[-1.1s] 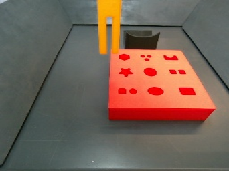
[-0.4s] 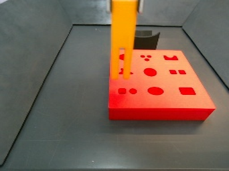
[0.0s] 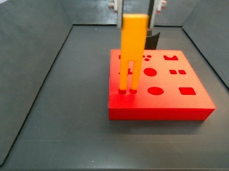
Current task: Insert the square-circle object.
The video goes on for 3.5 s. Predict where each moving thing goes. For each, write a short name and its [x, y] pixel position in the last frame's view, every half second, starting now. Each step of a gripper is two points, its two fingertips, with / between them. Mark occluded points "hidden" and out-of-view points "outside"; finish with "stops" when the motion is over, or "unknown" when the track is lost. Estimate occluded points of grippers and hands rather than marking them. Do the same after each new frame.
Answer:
orange two-pronged peg: [133, 51] [136, 57] [134, 59] [136, 58] [136, 58] [132, 59] [127, 66] [133, 81]
gripper: [145, 26]/[122, 26] [150, 34]/[128, 34] [145, 37]/[123, 37] [149, 35]/[127, 35] [147, 35]/[125, 35] [144, 37]/[122, 37] [138, 46]/[117, 46] [144, 65]/[124, 65]

